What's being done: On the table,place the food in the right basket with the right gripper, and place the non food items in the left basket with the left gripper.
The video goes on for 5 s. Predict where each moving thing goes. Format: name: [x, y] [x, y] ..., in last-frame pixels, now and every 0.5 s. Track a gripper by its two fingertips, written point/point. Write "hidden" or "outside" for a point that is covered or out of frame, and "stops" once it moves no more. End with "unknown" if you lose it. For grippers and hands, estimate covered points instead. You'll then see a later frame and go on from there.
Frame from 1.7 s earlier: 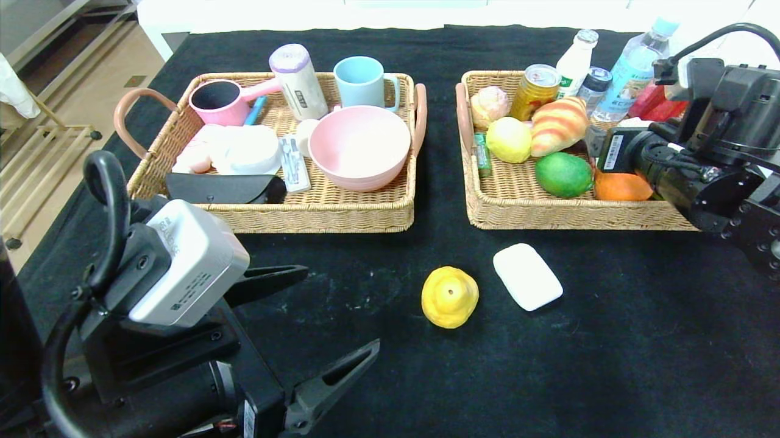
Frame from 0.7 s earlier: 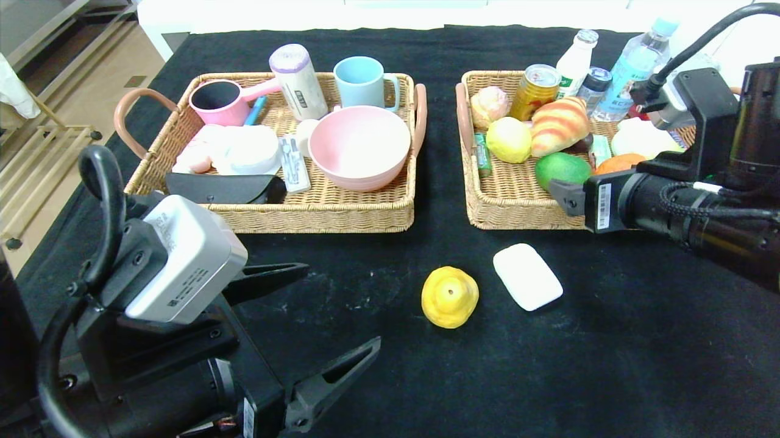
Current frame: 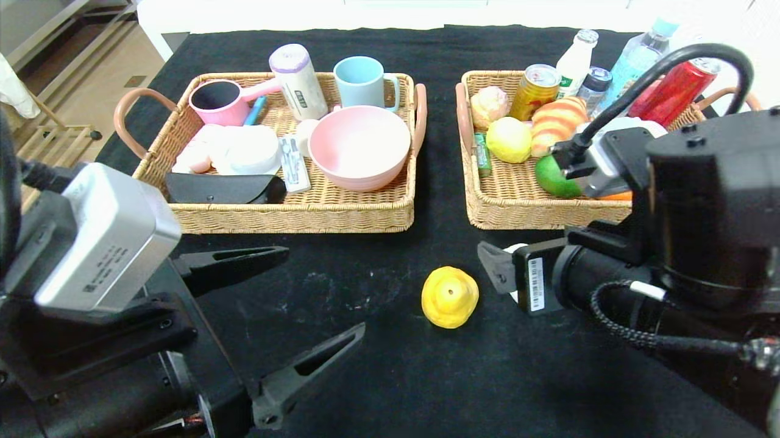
yellow pear: [450, 297] [450, 297] [450, 297] hidden hidden hidden hidden hidden hidden [468, 266] [513, 214]
robot's left gripper: [292, 256]/[365, 335] [271, 237]/[348, 318] [263, 230]/[341, 313] [260, 230]/[339, 312] [261, 232]/[339, 316] stops
robot's right gripper: [477, 255]/[560, 237] [418, 272]/[501, 257] [402, 292]/[479, 277] [399, 306]/[473, 289] [399, 309]/[473, 293] [411, 309]/[461, 298] [411, 311]/[461, 300] [411, 312]/[460, 301] [413, 308]/[463, 296] [432, 281]/[484, 271] [480, 226]/[533, 221]

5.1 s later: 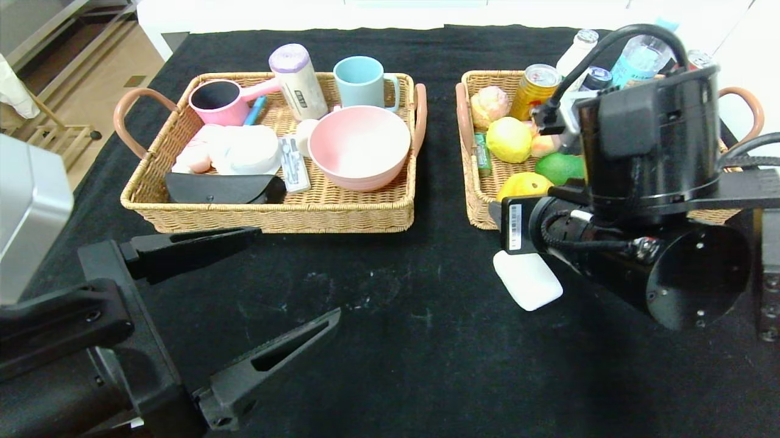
yellow pear: [525, 200] [557, 135] [539, 131] [528, 140] [525, 145] [512, 175] stops
robot's right gripper: [493, 209]/[546, 204] [515, 146]/[568, 147] [503, 139]/[553, 139] [496, 149]/[544, 148] [492, 153]/[544, 150] [485, 154]/[548, 150] [489, 190]/[558, 169] [498, 237]/[568, 218] [489, 263]/[556, 246] [491, 272]/[556, 255] [493, 284]/[556, 266]

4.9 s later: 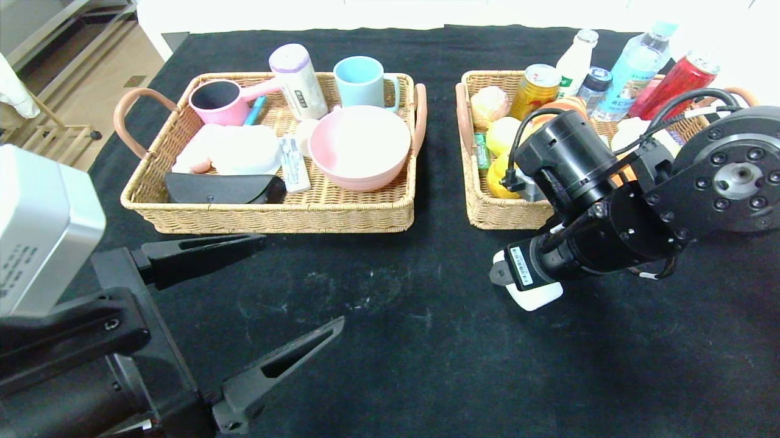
white soap bar: [528, 276] [528, 276] [529, 279] [531, 281] [533, 283] [513, 277] [461, 281] [402, 289] hidden hidden hidden
robot's left gripper: [269, 243]/[345, 329] [269, 243]/[344, 328] [268, 242]/[343, 327] [268, 243]/[343, 329] [269, 244]/[344, 330] [268, 244]/[344, 330] [253, 232]/[331, 320] [191, 218]/[267, 317] [139, 192]/[215, 294] [135, 193]/[210, 297] [144, 199]/[219, 303]
robot's right gripper: [493, 282]/[556, 265] [494, 289]/[554, 273] [503, 290]/[541, 280] [505, 295]/[543, 284] [508, 295]/[546, 284] [491, 291]/[534, 276] [434, 301]/[481, 284] [368, 303]/[416, 290] [330, 329]/[377, 314] [324, 334]/[369, 318] [320, 337]/[379, 316]

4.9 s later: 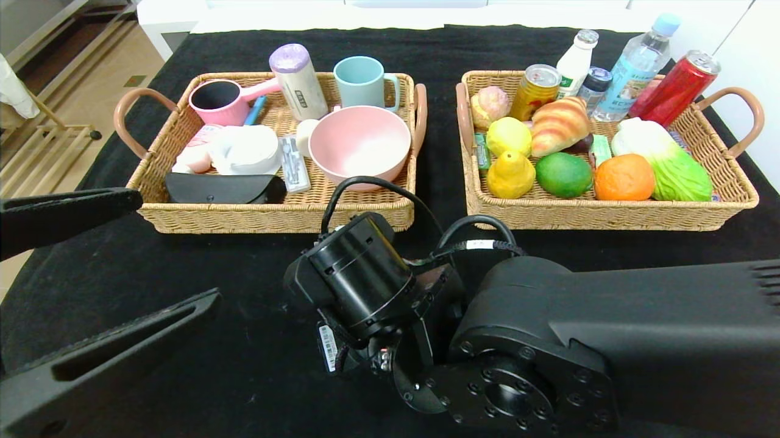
robot's left gripper: [143, 198]/[218, 302] [126, 182]/[200, 284] [176, 207]/[254, 303] [226, 233]/[304, 314] [271, 264]/[346, 318] [275, 261]/[353, 294] [284, 297]/[366, 300] [299, 311]/[377, 298] [306, 307]/[384, 292] [316, 316]/[391, 302] [317, 318]/[392, 305]
robot's right gripper: [319, 337]/[377, 317] [315, 337]/[387, 307] [362, 355]/[428, 307] [483, 360]/[512, 290] [525, 332]/[556, 265] [540, 334]/[571, 267] [547, 323]/[580, 259] [546, 325]/[579, 260] [547, 325]/[580, 259] [545, 328]/[578, 262] [542, 331]/[574, 265]

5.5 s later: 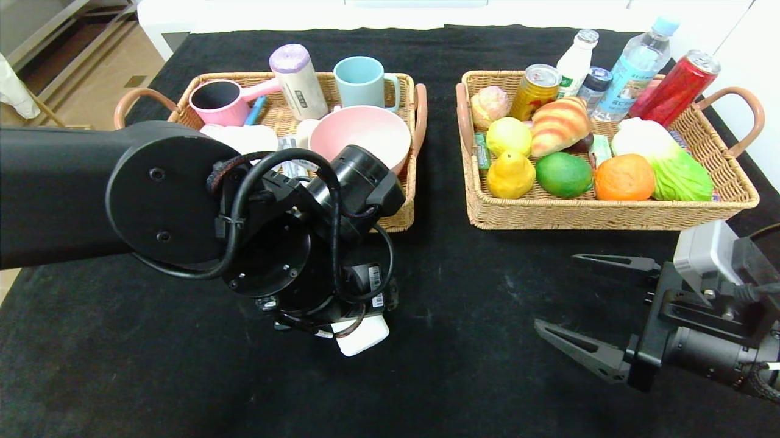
white soap bar: [356, 316] [351, 320] [351, 320] [333, 307] [315, 294] [290, 267] [254, 212] [257, 178] [258, 154] [264, 154] [268, 158]
robot's left gripper: [318, 318]/[392, 305] [333, 316]/[376, 309] [333, 317]/[376, 309] [331, 318]/[373, 310] [314, 306]/[360, 296] [266, 268]/[314, 252] [231, 211]/[275, 192] [234, 173]/[274, 154] [238, 157]/[273, 139] [244, 157]/[277, 139] [247, 159]/[281, 142]

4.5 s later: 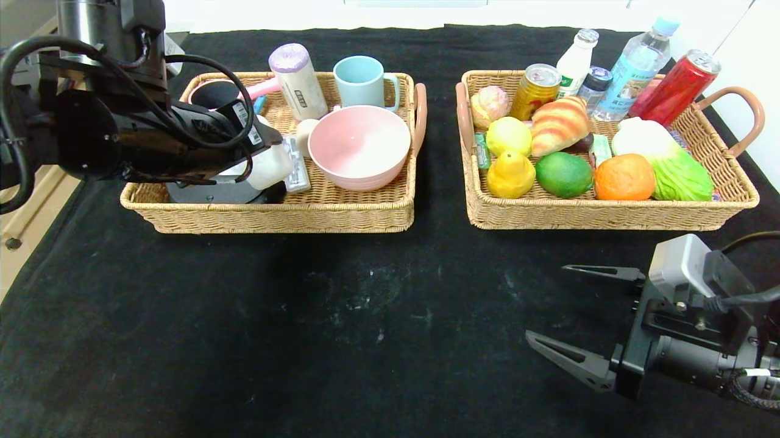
white soap bar: [264, 155] [269, 159] [288, 176] [305, 178] stops
robot's left gripper: [244, 157]/[278, 139] [247, 159]/[281, 143] [244, 165]/[290, 143] [235, 177]/[289, 152] [201, 192]/[267, 164] [112, 238]/[195, 222] outside/[80, 317] outside outside outside outside
robot's right gripper: [531, 343]/[562, 277] [532, 343]/[563, 278] [533, 342]/[564, 276] [533, 341]/[564, 276] [537, 335]/[569, 270] [558, 309]/[594, 251] [593, 330]/[630, 276] [739, 414]/[768, 331] outside outside outside

